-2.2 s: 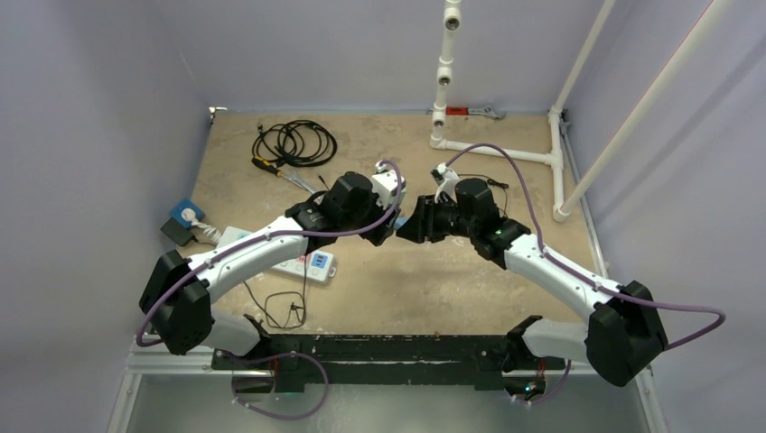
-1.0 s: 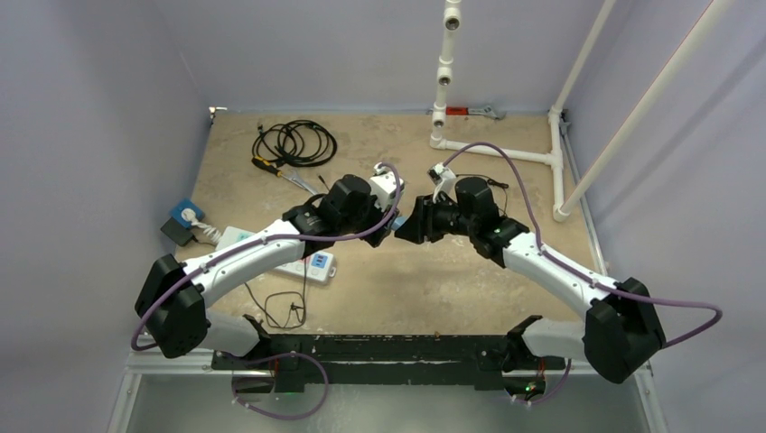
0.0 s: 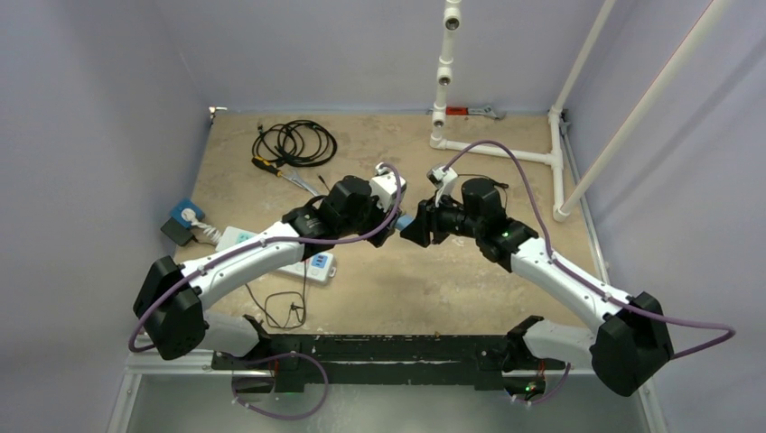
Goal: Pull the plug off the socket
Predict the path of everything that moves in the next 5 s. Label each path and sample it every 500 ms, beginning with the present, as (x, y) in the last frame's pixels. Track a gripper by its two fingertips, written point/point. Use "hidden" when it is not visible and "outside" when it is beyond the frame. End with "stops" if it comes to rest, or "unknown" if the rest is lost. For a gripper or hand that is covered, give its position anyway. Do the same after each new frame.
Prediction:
light blue plug: (406, 222) (405, 220) (399, 219) (402, 219) (406, 219) (408, 219) hidden hidden (474, 226) stops
green plug: (396, 194) (394, 192) (390, 190) hidden hidden hidden hidden hidden (401, 203) (405, 209) (412, 223)
tan cube socket: hidden hidden hidden hidden hidden hidden hidden hidden (396, 226) (400, 232) (405, 245)
robot's left gripper: (378, 216)/(393, 229) (378, 214)/(393, 227) (374, 214)/(389, 226) (373, 213)/(389, 225) (359, 213)/(375, 224) (350, 206)/(367, 215) (377, 216)/(390, 231) (383, 223)/(394, 239) (385, 227)/(396, 243) (388, 229)/(397, 246) (396, 244)/(402, 261)
robot's right gripper: (400, 234)/(409, 227) (400, 232)/(409, 225) (394, 227)/(403, 225) (394, 228)/(404, 226) (395, 232)/(402, 224) (422, 212)/(435, 209) (469, 222)/(481, 227) (472, 225)/(483, 233) (470, 223)/(484, 233) (467, 213)/(490, 227) (432, 204)/(449, 195)

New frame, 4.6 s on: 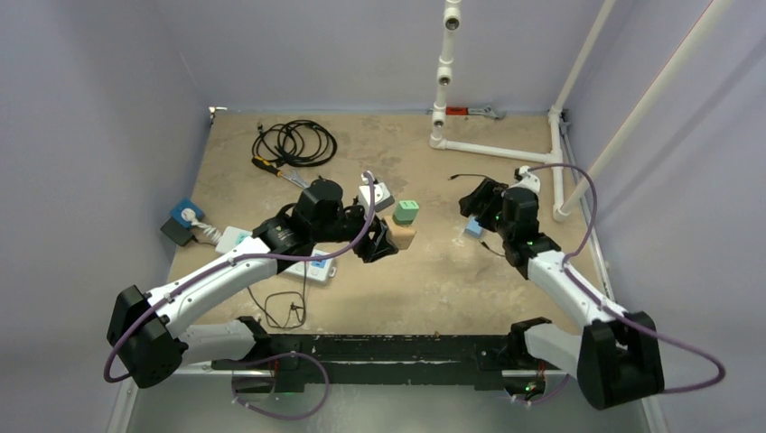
green plug: (406, 211) (414, 227) (418, 234) (418, 237) (416, 234) (416, 236) (415, 236) (412, 236) (411, 235) (406, 226) (394, 208)
tan cube socket: (401, 233) (407, 250) (409, 257) (409, 261) (408, 258) (408, 258) (408, 258) (406, 258) (403, 258) (397, 249) (388, 231)
robot's left gripper: (390, 233)/(399, 249) (398, 247)/(403, 264) (401, 255)/(404, 272) (402, 258)/(405, 275) (407, 253)/(411, 276) (410, 257)/(412, 276) (410, 261)/(412, 275) (405, 259)/(409, 275) (405, 258)/(408, 275) (403, 249)/(406, 268) (381, 226)/(393, 242)
robot's right gripper: (462, 200)/(486, 212) (428, 215)/(440, 202) (419, 240)/(421, 220) (413, 241)/(413, 237) (412, 240)/(412, 234) (412, 242)/(411, 235) (410, 242)/(410, 236) (405, 242)/(405, 236) (403, 244)/(404, 237) (405, 238)/(405, 230) (400, 212)/(417, 203)

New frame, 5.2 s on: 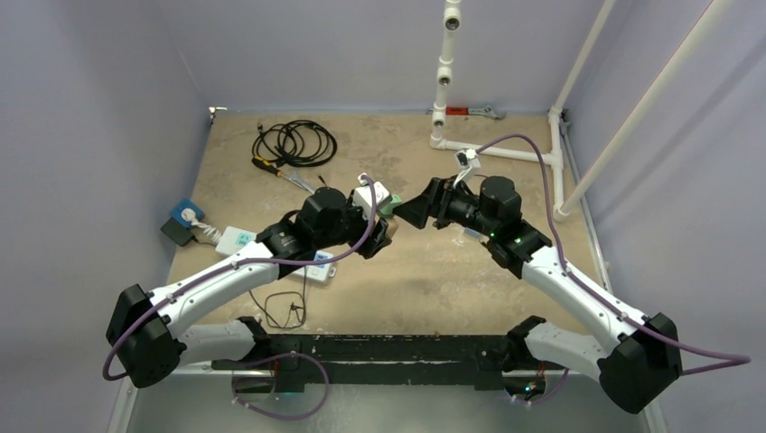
green plug: (390, 206) hidden hidden hidden hidden (403, 209) (406, 209) (406, 210) (411, 209) (417, 207) (434, 202)
robot's left gripper: (379, 225)/(392, 240) (381, 228)/(394, 244) (382, 227)/(394, 242) (385, 226)/(397, 241) (388, 225)/(400, 241) (389, 226)/(401, 242) (393, 225)/(404, 240) (392, 227)/(404, 242) (394, 226)/(406, 241) (382, 228)/(395, 242) (377, 227)/(390, 241)
robot's right gripper: (395, 208)/(412, 205) (380, 210)/(394, 210) (386, 209)/(395, 210) (389, 208)/(400, 208) (394, 208)/(403, 209) (396, 209)/(407, 210) (401, 207)/(410, 209) (400, 210)/(412, 211) (403, 208)/(414, 209) (411, 201)/(421, 203) (417, 205)/(428, 206)

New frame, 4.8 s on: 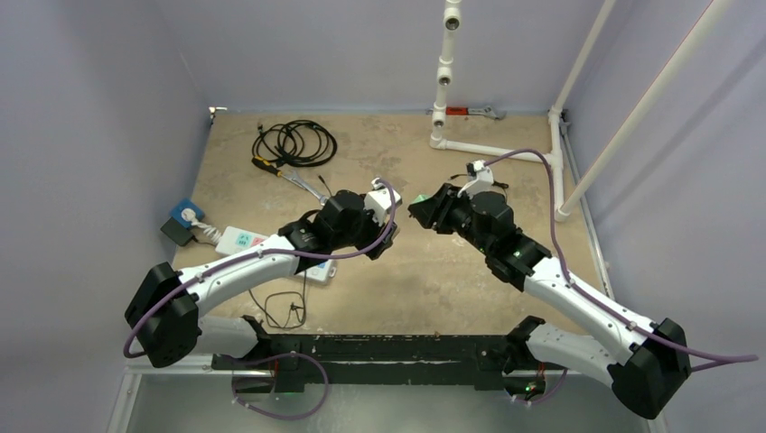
green plug: (420, 206) (450, 198) hidden hidden hidden (494, 228) stops
tan cube socket: (385, 232) hidden hidden hidden hidden hidden hidden hidden (351, 214) stops
robot's left gripper: (379, 228)/(392, 242) (356, 214)/(372, 223) (348, 210)/(365, 218) (349, 211)/(366, 219) (349, 213)/(366, 221) (353, 210)/(370, 218) (357, 203)/(373, 207) (356, 197)/(372, 201) (346, 196)/(374, 202) (315, 151)/(350, 157) (272, 185)/(306, 184)
robot's right gripper: (412, 205)/(423, 207) (433, 201)/(445, 204) (488, 210)/(499, 217) (491, 220)/(502, 226) (488, 221)/(504, 229) (489, 203)/(509, 212) (491, 184)/(513, 191) (488, 186)/(509, 192) (486, 188)/(507, 195) (453, 197)/(474, 193) (368, 256)/(382, 239)

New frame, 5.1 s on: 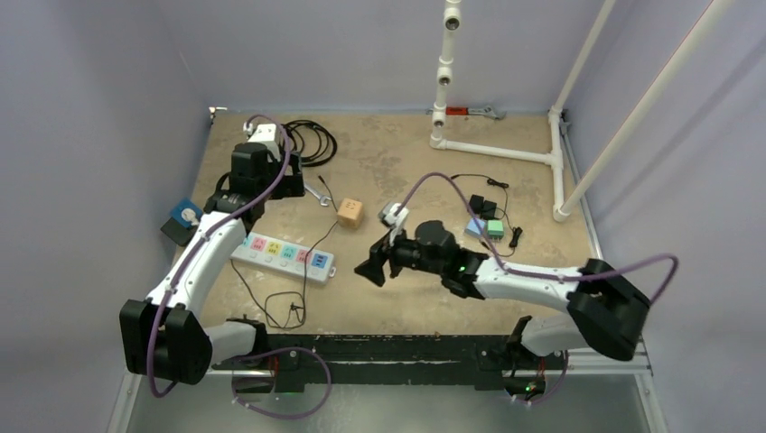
white power strip: (278, 254) (278, 254) (278, 254) (278, 254) (278, 254) (278, 254) (303, 253) (329, 252) stops
black power adapter: (176, 231) (176, 231) (176, 231) (176, 231) (176, 231) (176, 231) (207, 230) (239, 229) stops
thin black cable: (287, 282) (287, 282) (287, 282) (287, 282) (287, 282) (287, 282) (295, 279) (304, 275) stops
robot's right gripper: (355, 268)/(369, 248) (317, 277)/(331, 253) (309, 276)/(324, 251) (306, 278)/(320, 252) (313, 284)/(329, 255) (311, 280)/(323, 255) (355, 282)/(371, 258) (356, 278)/(378, 253) (335, 272)/(358, 251) (308, 287)/(326, 275) (307, 285)/(323, 277)

